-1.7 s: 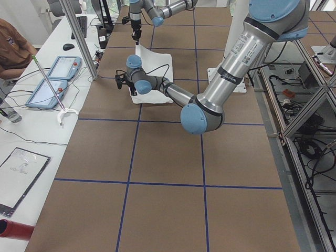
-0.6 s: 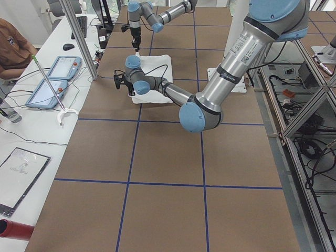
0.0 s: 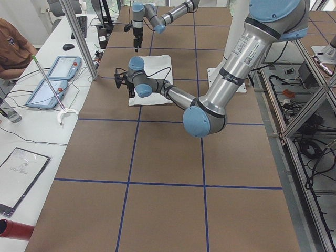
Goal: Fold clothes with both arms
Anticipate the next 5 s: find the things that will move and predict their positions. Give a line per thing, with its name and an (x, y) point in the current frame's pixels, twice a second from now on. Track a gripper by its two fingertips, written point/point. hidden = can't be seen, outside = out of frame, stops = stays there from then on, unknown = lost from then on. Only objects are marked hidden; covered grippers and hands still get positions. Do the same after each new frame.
white cloth: (151, 80) (151, 80) (151, 80) (151, 80) (151, 80) (151, 80) (153, 79) (161, 72) (168, 66) (177, 64) (184, 63)
robot's left gripper: (130, 97)/(129, 89) (129, 104)/(128, 92) (135, 105)/(134, 92) (136, 103)/(136, 90) (136, 102)/(136, 89) (137, 103)/(136, 90) (136, 103)/(136, 90) (135, 103)/(135, 90) (134, 102)/(134, 89) (135, 98)/(135, 85) (142, 97)/(143, 84)
robot's right gripper: (137, 52)/(140, 49) (141, 50)/(144, 46) (161, 52)/(162, 48) (167, 60)/(169, 56) (165, 59)/(166, 56) (165, 58)/(165, 56) (165, 57)/(166, 57) (172, 49)/(172, 49) (185, 42)/(185, 41) (208, 44)/(208, 44) (213, 47)/(211, 44)

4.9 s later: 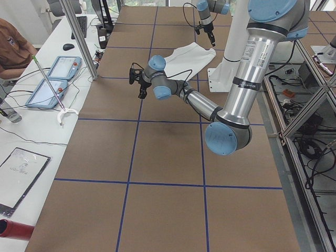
white cloth: (184, 63) (184, 63) (184, 63) (184, 63) (184, 63) (184, 63) (183, 64) (182, 64) (176, 68) (166, 72) (155, 76)
robot's left gripper: (139, 97)/(140, 84) (155, 94)/(154, 82) (174, 84)/(171, 74) (178, 87)/(175, 77) (179, 88)/(176, 80) (179, 88)/(176, 81) (179, 85)/(178, 82) (179, 80)/(178, 79) (163, 85)/(163, 84) (140, 87)/(140, 86) (124, 87)/(124, 86)
robot's right gripper: (214, 46)/(213, 45) (203, 44)/(202, 41) (188, 37)/(188, 35) (184, 35)/(184, 33) (184, 35)/(184, 33) (183, 35)/(183, 33) (183, 34)/(183, 32) (182, 34)/(183, 32) (181, 35)/(182, 33) stops

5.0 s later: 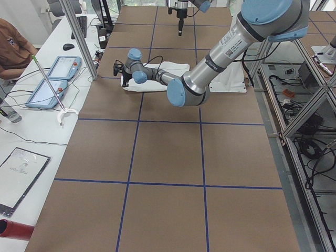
robot's left gripper: (124, 87)/(124, 86) (120, 84)/(120, 83) (118, 88)/(119, 81) (124, 96)/(125, 85) (139, 85)/(140, 74) (150, 78)/(151, 68) (151, 79)/(153, 68) stops
robot's right gripper: (180, 36)/(181, 34) (180, 37)/(181, 34) (177, 40)/(178, 37) (174, 49)/(174, 44) (173, 60)/(172, 54) (176, 69)/(174, 61) (180, 71)/(177, 64) (183, 72)/(181, 67) (186, 73)/(184, 69) stops

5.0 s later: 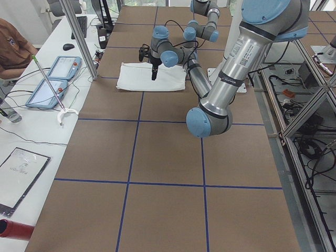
robot's left gripper: (153, 80)/(155, 69) (153, 80)/(155, 70) (154, 81)/(155, 70) (155, 80)/(156, 69) (155, 79)/(156, 69) (157, 80)/(158, 70) (172, 82)/(170, 72) (186, 86)/(182, 77) (185, 88)/(182, 81) stops
robot's right gripper: (186, 71)/(184, 68) (185, 70)/(184, 69) (183, 65)/(183, 65) (184, 60)/(184, 60) (185, 56)/(185, 55) (183, 57)/(181, 50) (178, 56)/(177, 50) (176, 53)/(175, 48) (175, 53)/(174, 47) stops

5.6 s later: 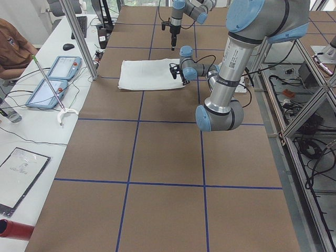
robot's right gripper: (173, 51)/(173, 45) (173, 52)/(173, 46) (180, 60)/(183, 55) (181, 66)/(186, 60) (182, 68)/(187, 62) (184, 69)/(190, 63) (185, 70)/(190, 63) (186, 69)/(189, 65) (186, 69)/(190, 65) (188, 68)/(188, 67) (188, 65)/(188, 65)

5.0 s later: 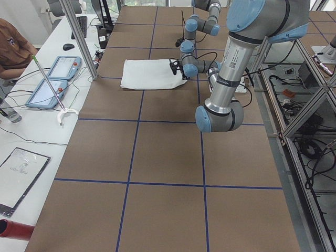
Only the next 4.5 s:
white cloth: (154, 74) (160, 74) (163, 75) (165, 76) (167, 78) (165, 78) (163, 79) (161, 80) stops
robot's left gripper: (184, 79)/(184, 79) (191, 73)/(190, 72) (205, 66)/(205, 65) (199, 66)/(199, 66) (182, 70)/(182, 70) (167, 71)/(167, 71) (157, 78)/(156, 77) (154, 79)/(154, 79) (148, 86)/(144, 80) (146, 90)/(140, 80)
robot's right gripper: (188, 65)/(188, 65) (191, 59)/(191, 59) (201, 53)/(202, 52) (192, 55)/(192, 55) (175, 54)/(175, 53) (162, 57)/(162, 57) (156, 61)/(156, 61) (153, 64)/(153, 63) (148, 62)/(153, 59) (151, 66)/(155, 61)

